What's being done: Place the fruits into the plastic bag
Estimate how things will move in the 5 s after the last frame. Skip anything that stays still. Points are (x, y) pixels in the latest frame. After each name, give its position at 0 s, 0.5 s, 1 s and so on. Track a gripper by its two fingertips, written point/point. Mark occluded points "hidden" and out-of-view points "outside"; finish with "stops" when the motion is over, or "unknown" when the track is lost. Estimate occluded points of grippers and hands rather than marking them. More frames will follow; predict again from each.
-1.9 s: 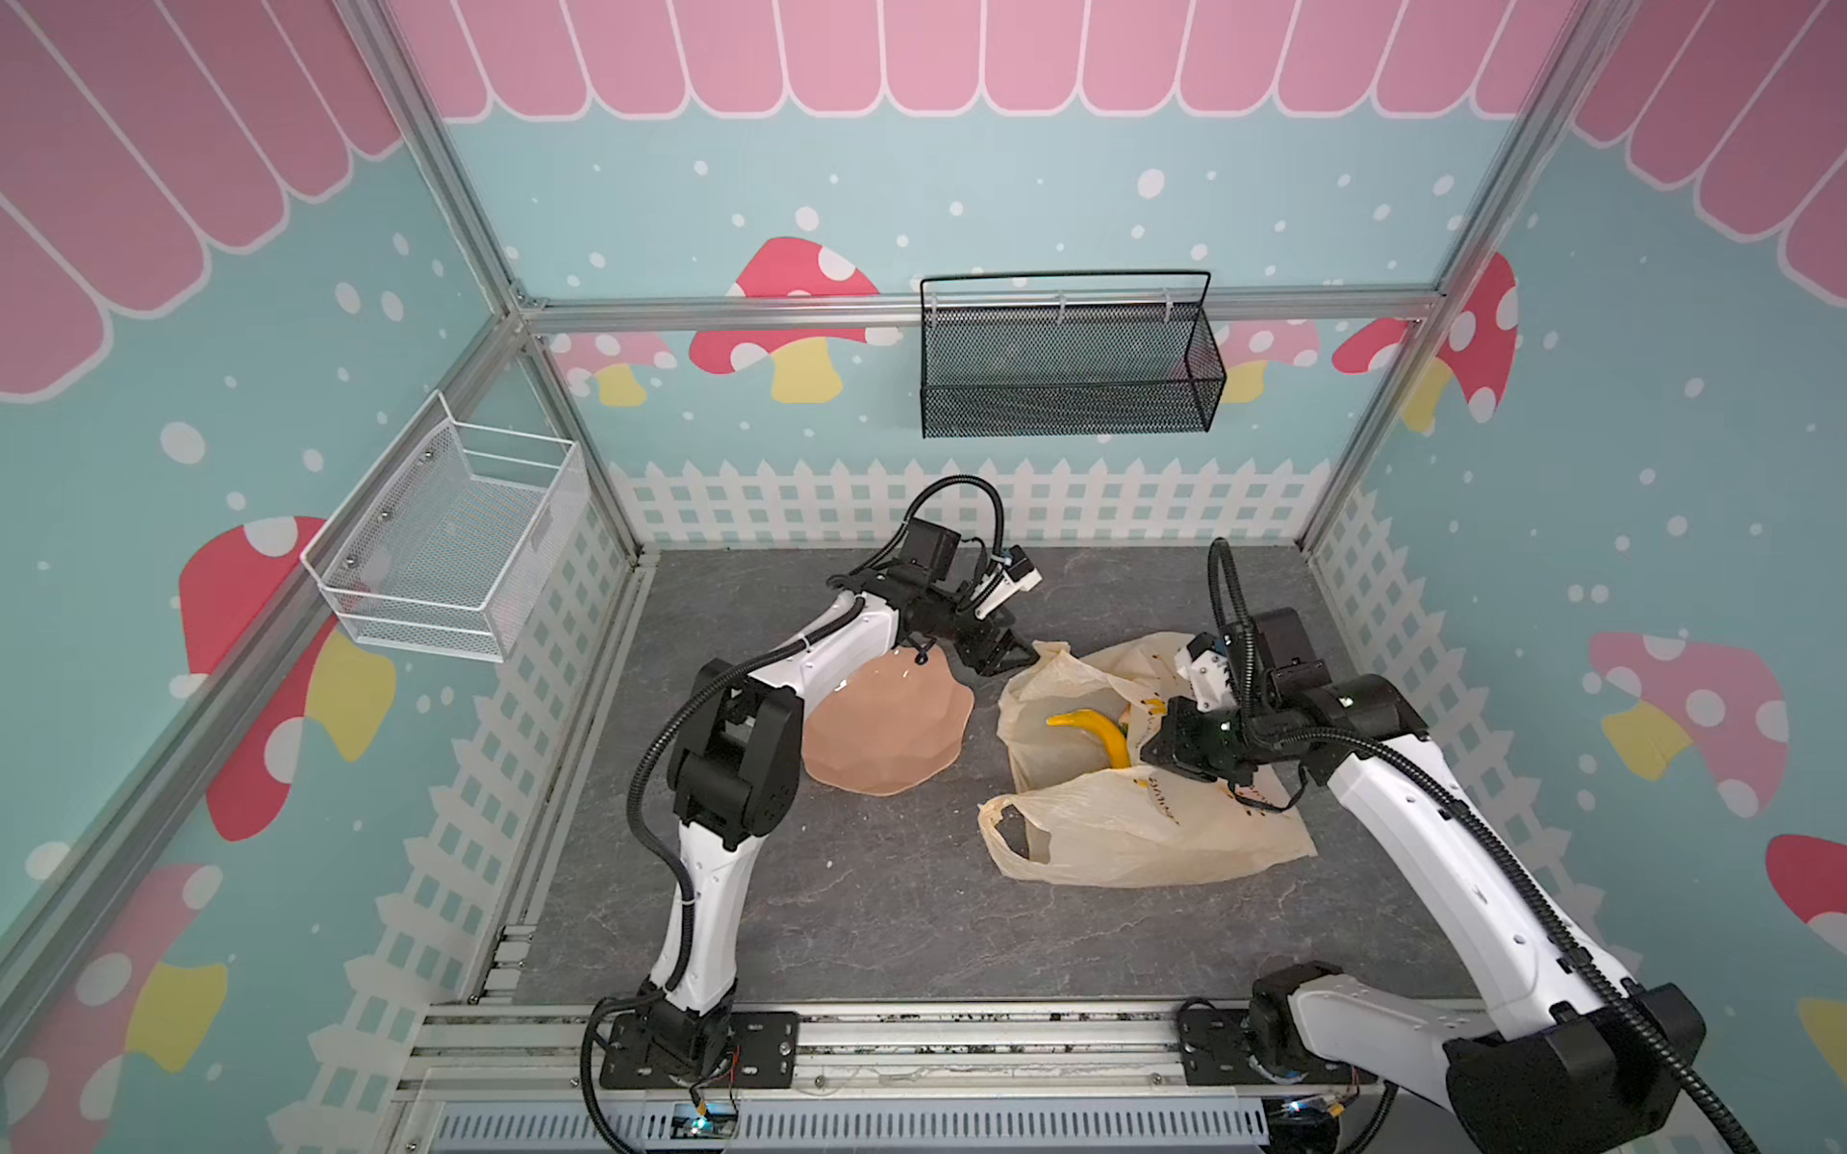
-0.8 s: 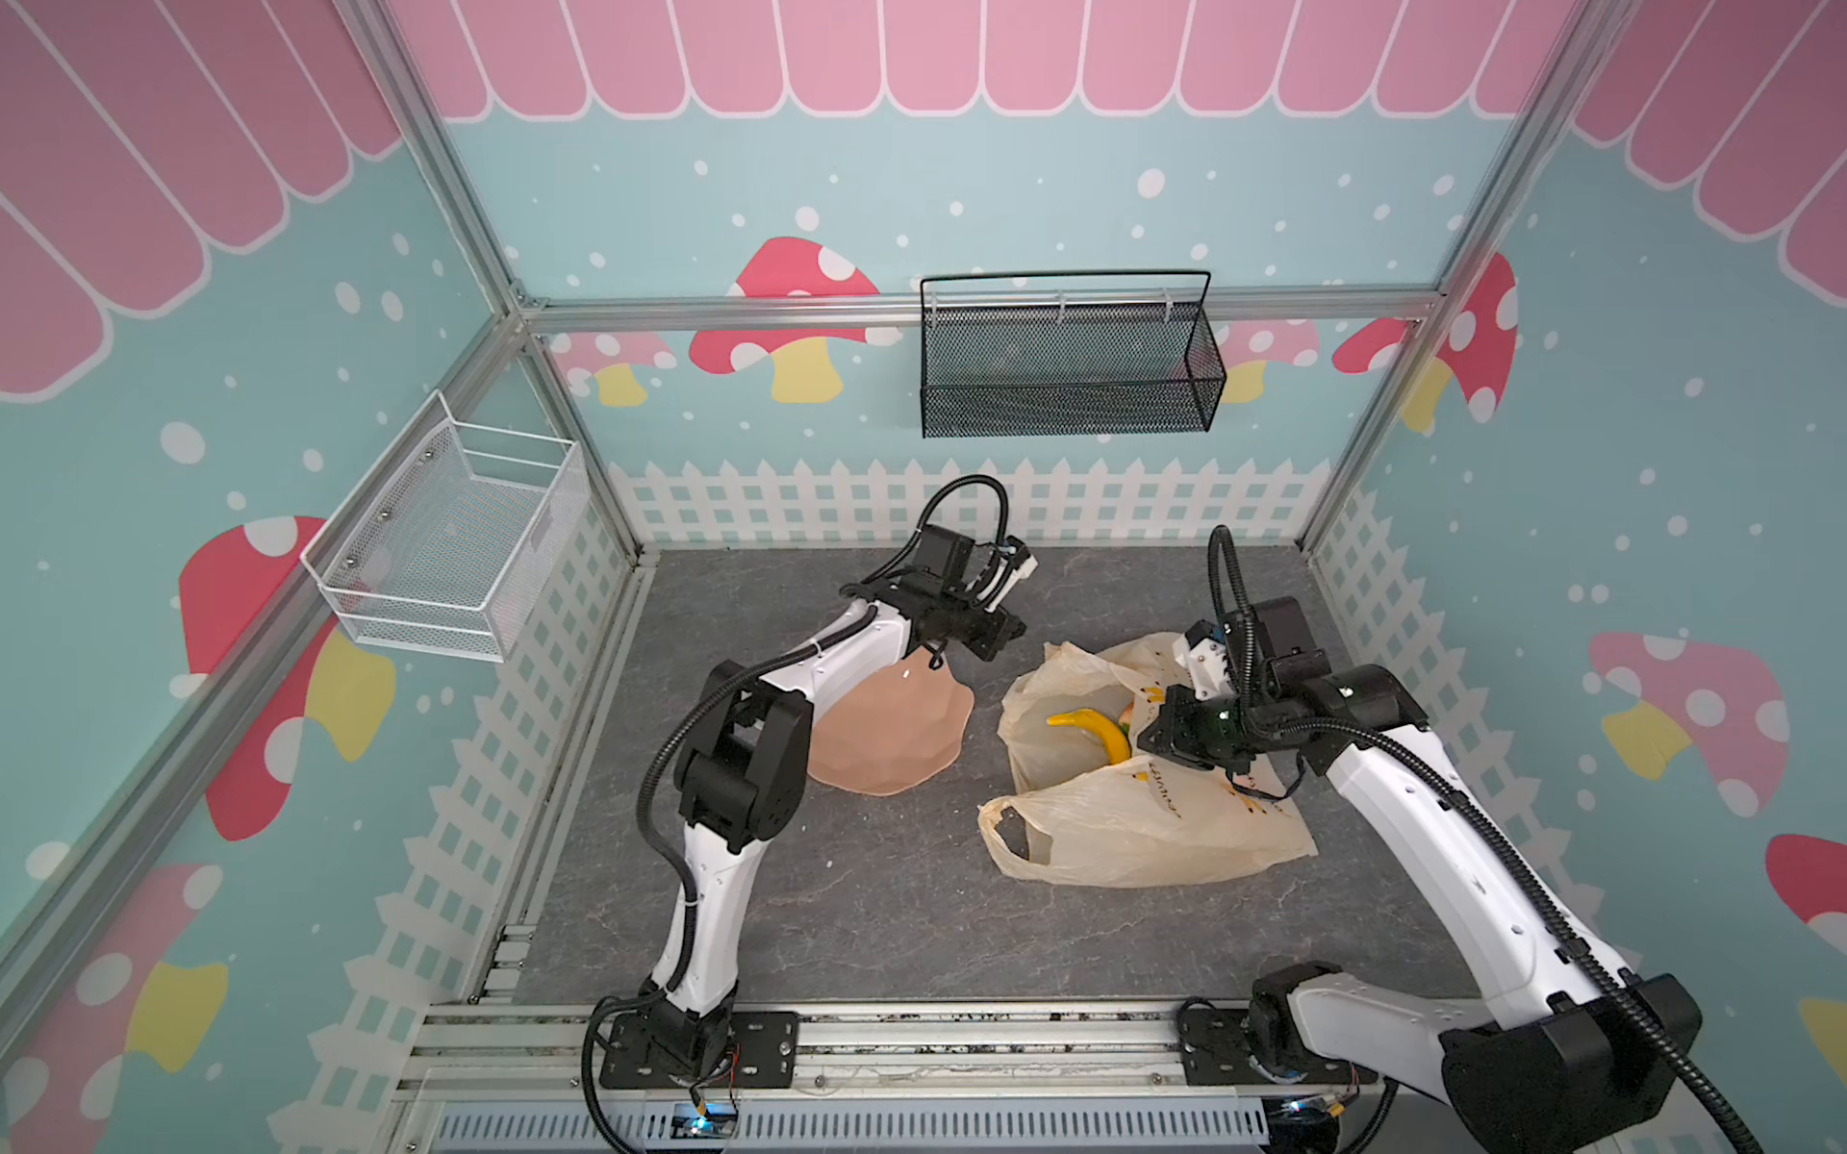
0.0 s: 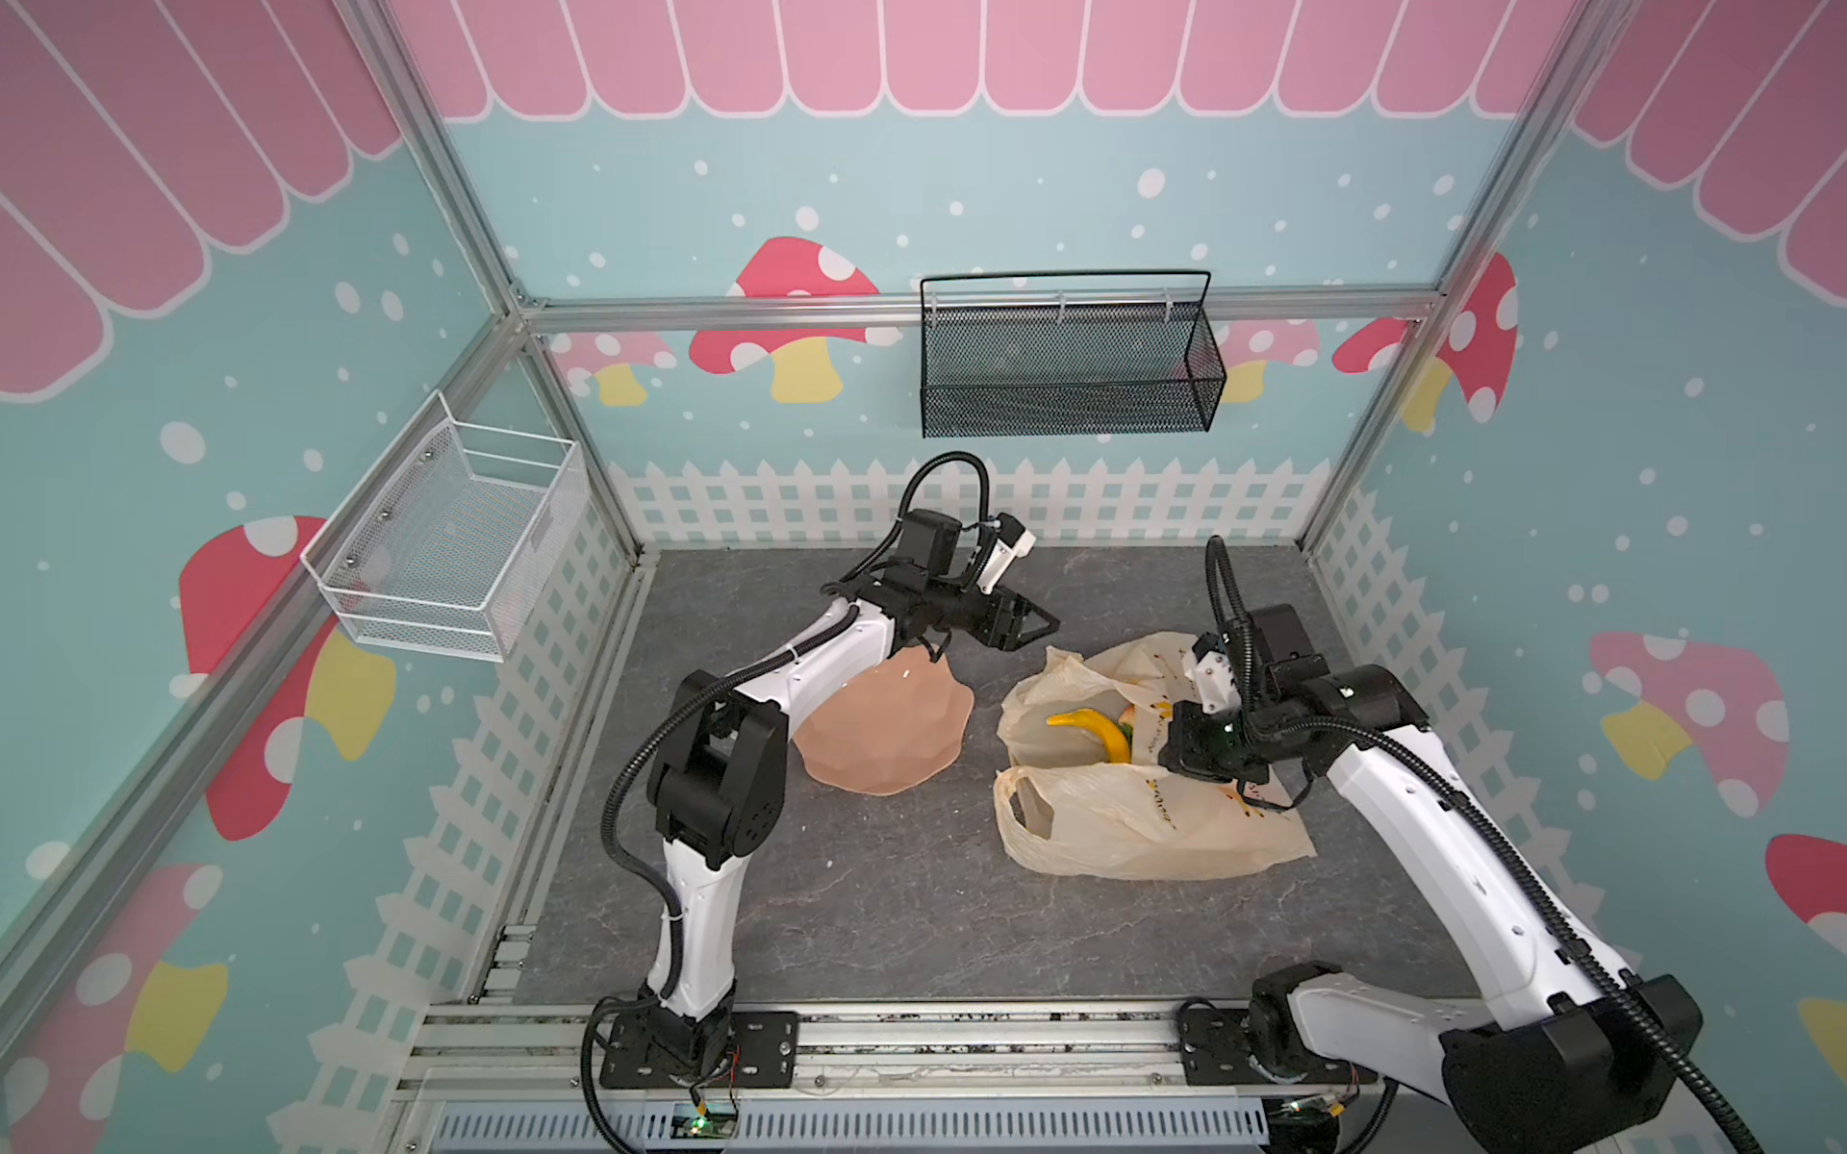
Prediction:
left gripper: (1048, 632)/(1059, 620) (1101, 648)/(1113, 638) (1069, 688)/(1082, 681) (1036, 688)/(1052, 681) (1046, 668)/(1062, 660) (1062, 657)/(1076, 646) (1070, 662)/(1086, 653) (1071, 675)/(1088, 666) (1059, 681)/(1076, 673) (1059, 678)/(1074, 669) (1065, 666)/(1079, 658)

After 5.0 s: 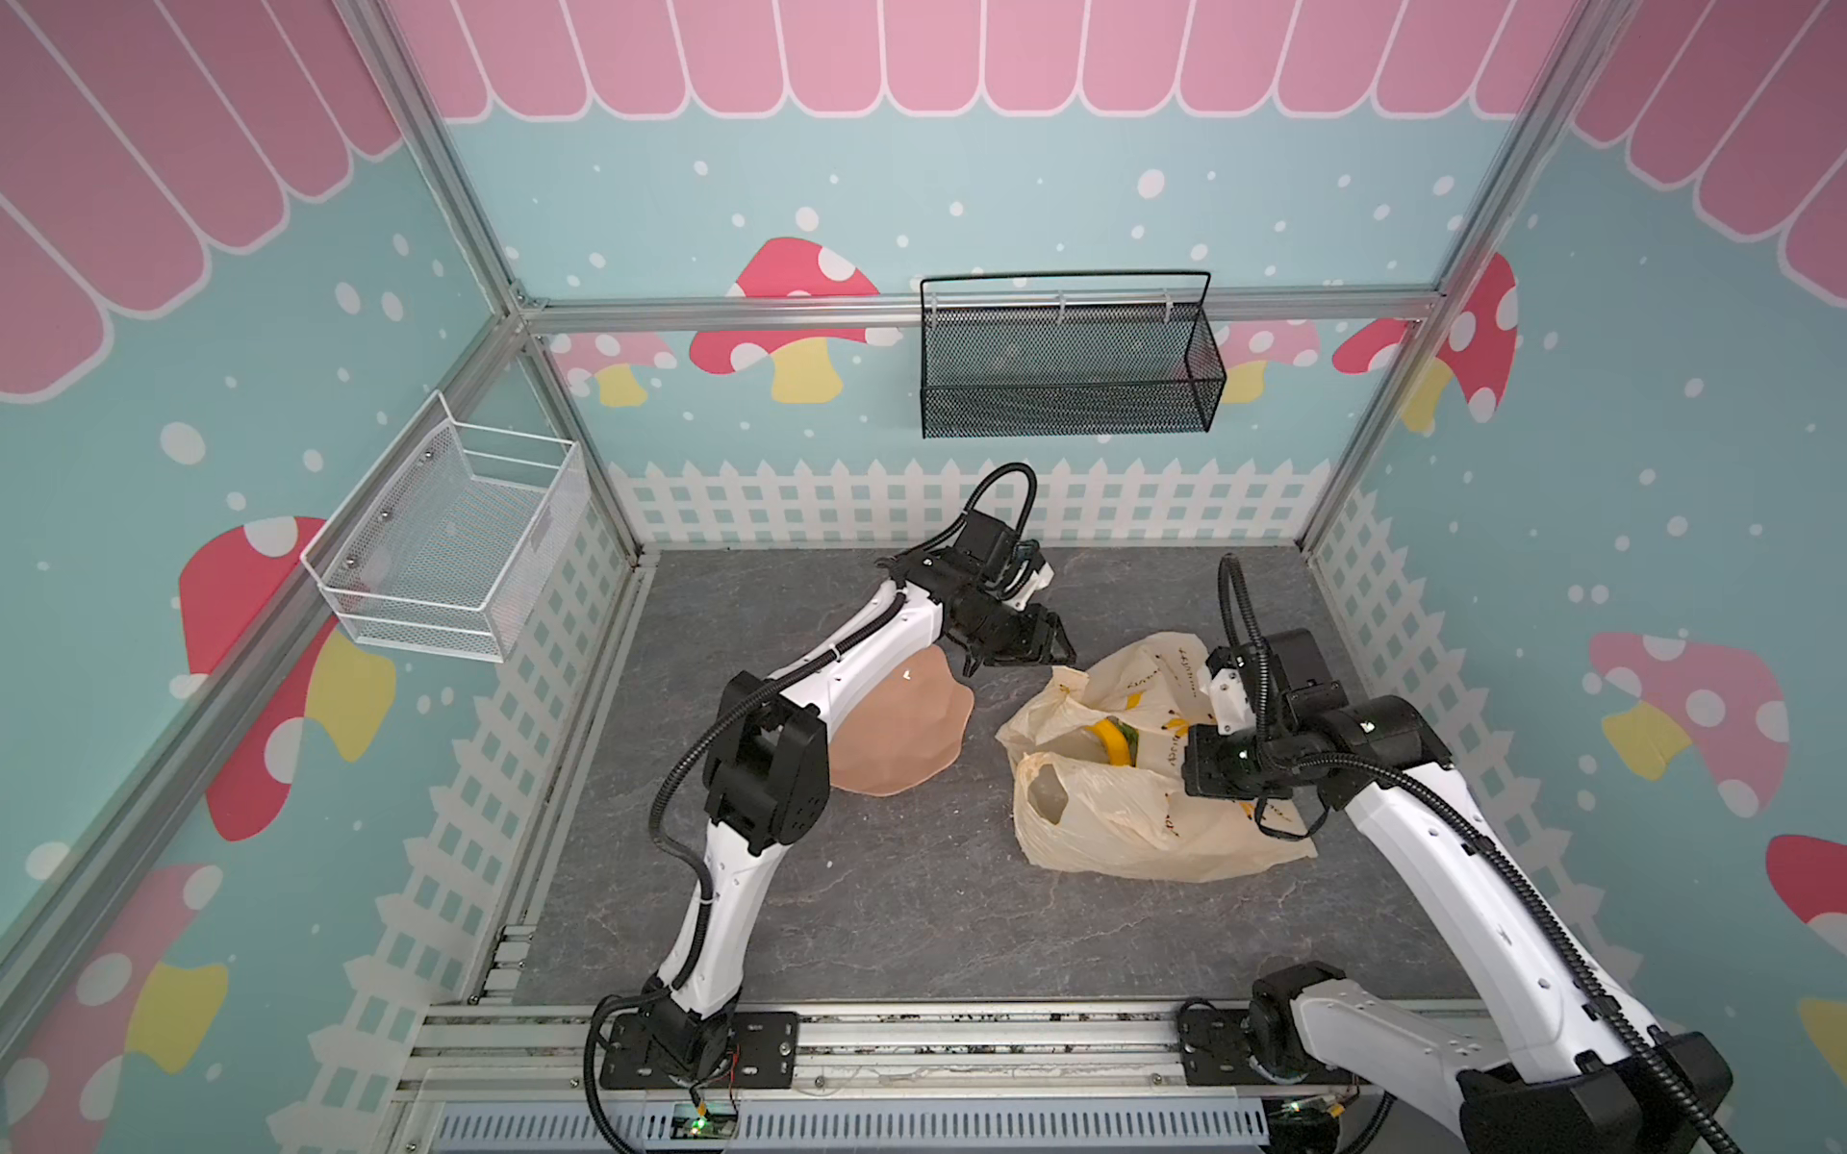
left gripper: (1065, 666)/(1079, 658) (1070, 678)/(1084, 670) (1078, 692)/(1092, 686) (1068, 702)/(1080, 694) (1055, 669)/(1063, 661) (1045, 635)/(1050, 626) (1043, 635)/(1047, 626) (1036, 639)/(1039, 630) stops
right gripper: (1183, 788)/(1186, 773) (1183, 788)/(1186, 773) (1183, 788)/(1186, 773) (1183, 788)/(1186, 773) (1172, 763)/(1179, 746) (1164, 739)/(1165, 710) (1152, 744)/(1112, 688) (1067, 783)/(1036, 741) (1010, 827)/(993, 788) (978, 839)/(969, 801) (986, 801)/(974, 763)

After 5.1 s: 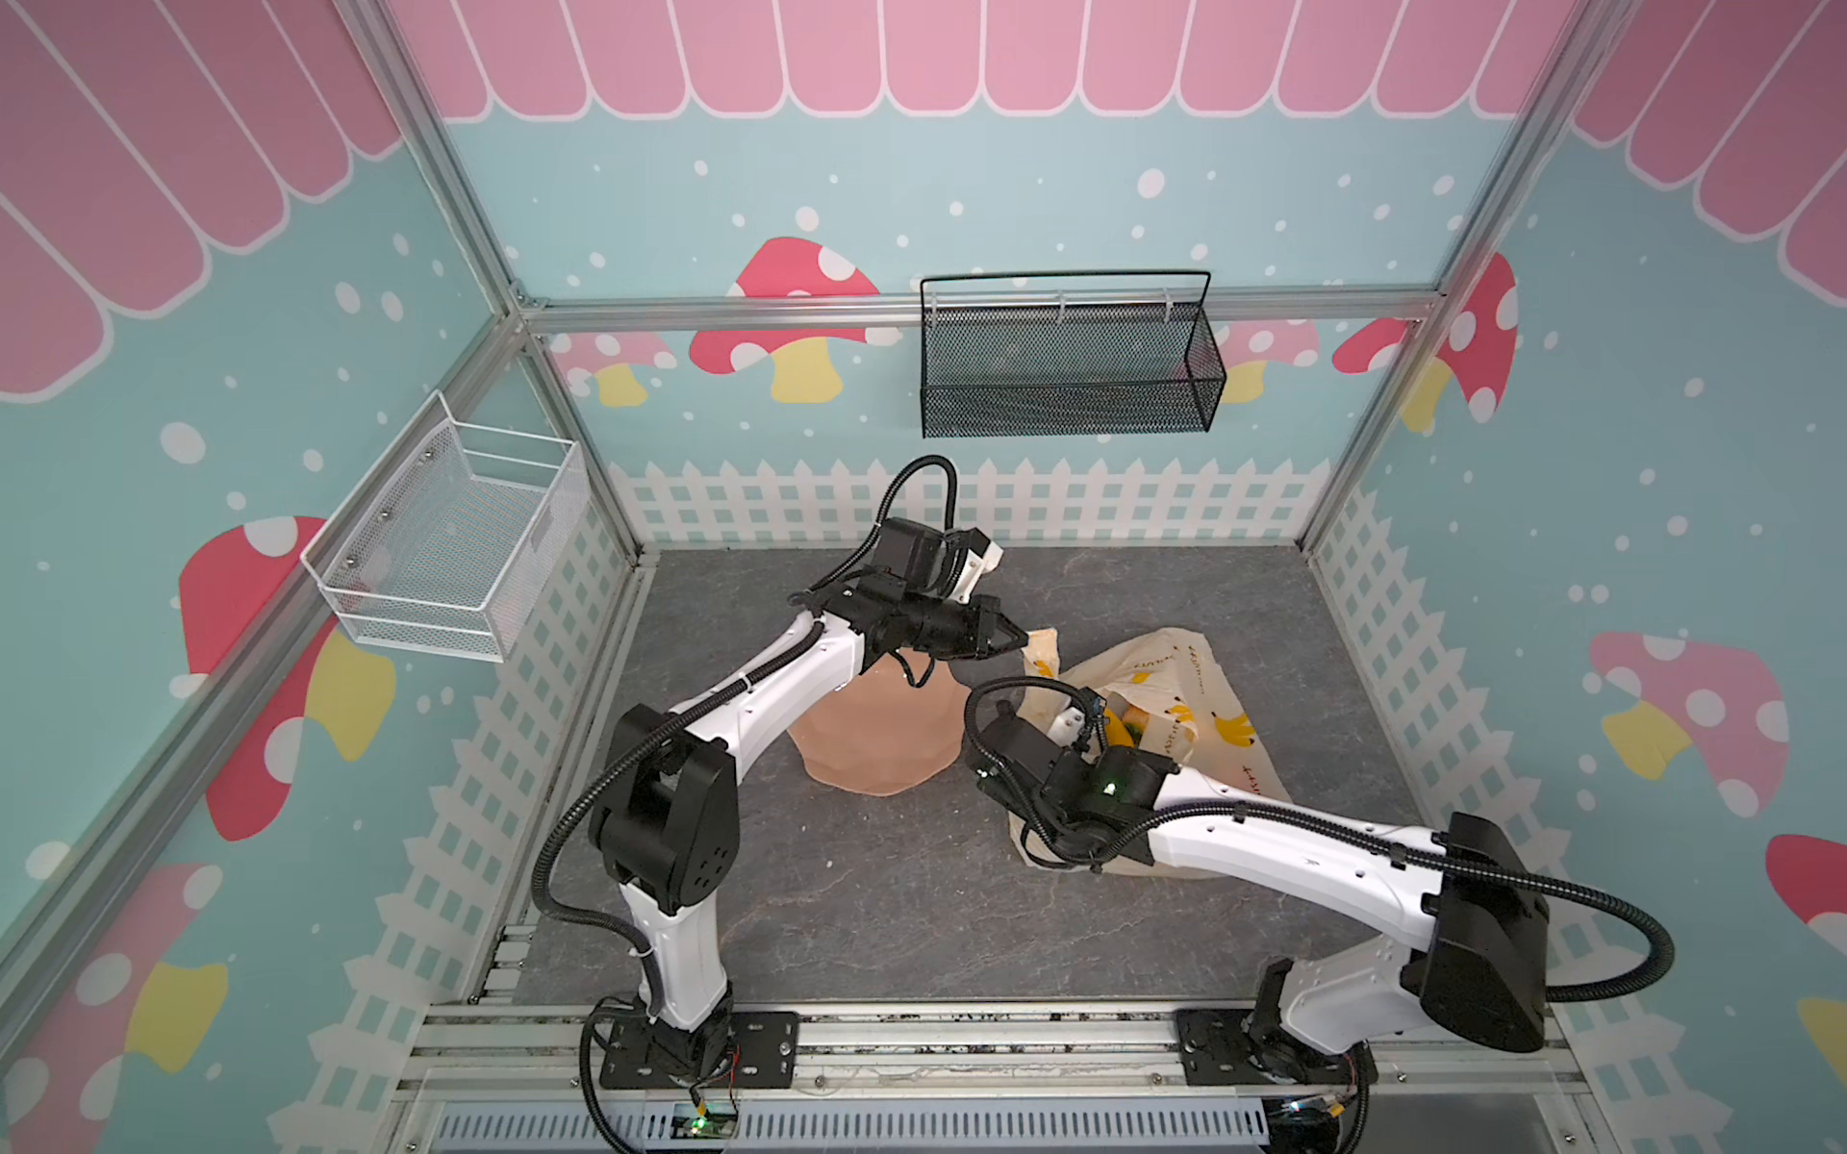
beige plastic bag: (1149, 762) (1149, 762) (1149, 762) (1149, 762) (1149, 762) (1145, 767) (1143, 770) (1132, 756) (1091, 686) (1059, 636) (1053, 670)
yellow banana: (1108, 727) (1108, 727) (1108, 727) (1108, 727) (1108, 727) (1105, 727) (1102, 727) hidden (1050, 684) hidden (1050, 695)
left gripper: (1025, 643)/(1030, 635) (1021, 641)/(1027, 632) (1020, 645)/(1025, 636) (1019, 645)/(1025, 636) (1019, 645)/(1025, 636) (1019, 646)/(1025, 638) (1019, 646)/(1025, 638) (1008, 618)/(1012, 610) (996, 508)/(999, 499) (988, 444)/(990, 435) (982, 498)/(983, 489)
right gripper: (987, 793)/(975, 756) (982, 790)/(971, 756) (988, 811)/(980, 781) (1000, 819)/(995, 787) (1000, 823)/(996, 797) (987, 836)/(986, 821) (979, 848)/(979, 836) (978, 785)/(978, 774) (1048, 682)/(1050, 671) (1123, 626)/(1126, 614) (1132, 671)/(1135, 659)

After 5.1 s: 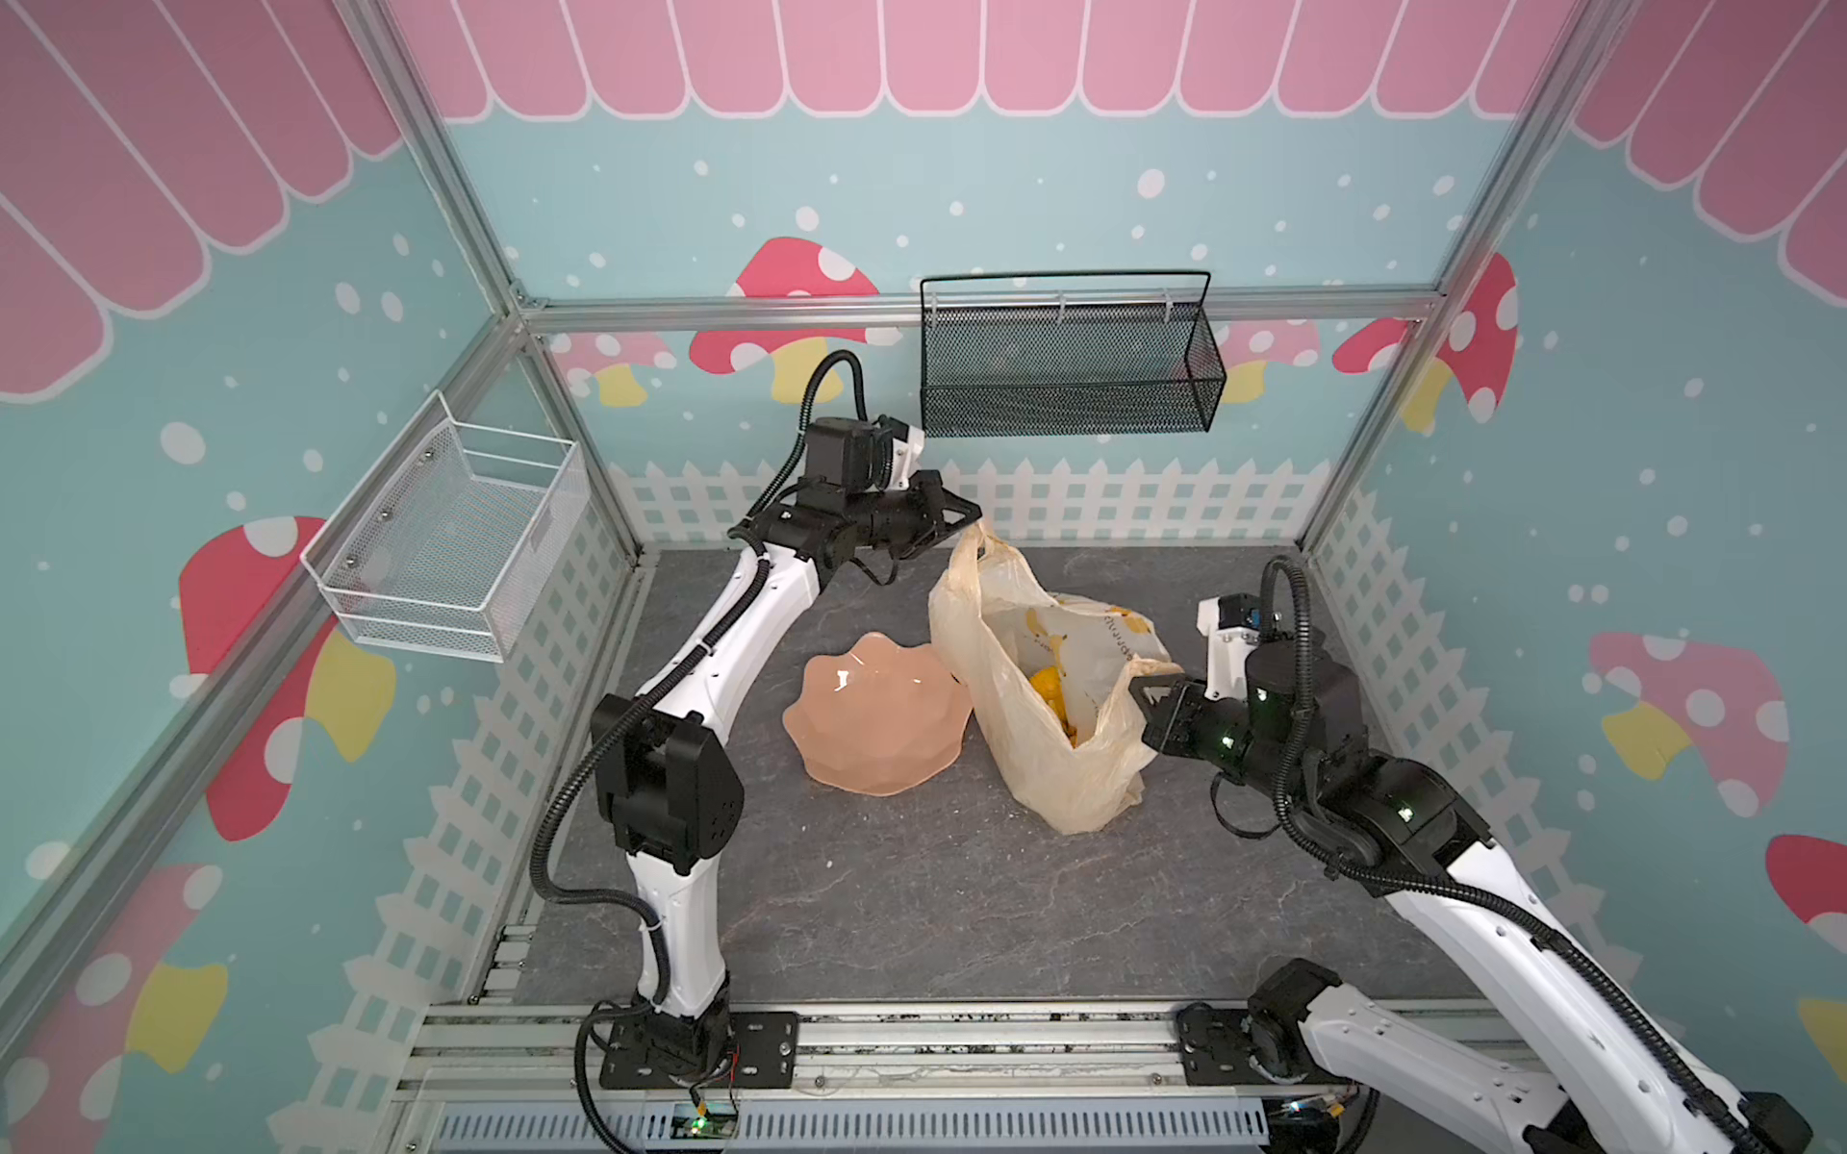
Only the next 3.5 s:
beige plastic bag: (1053, 684) (1045, 661) (1001, 687) stops
yellow banana: (1050, 695) (1022, 675) (981, 664) stops
left gripper: (981, 516)/(981, 508) (984, 444)/(987, 436) (863, 496)/(903, 441) (815, 544)/(838, 504) (780, 655)/(784, 613) (776, 735)/(772, 684) (789, 743)/(785, 690) (797, 736)/(794, 684)
right gripper: (1128, 690)/(1131, 678) (1105, 664)/(1111, 652) (1169, 718)/(1134, 652) (1169, 695)/(1156, 639) (1212, 710)/(1221, 664) (1228, 754)/(1248, 703) (1208, 759)/(1227, 704) (1195, 744)/(1209, 690)

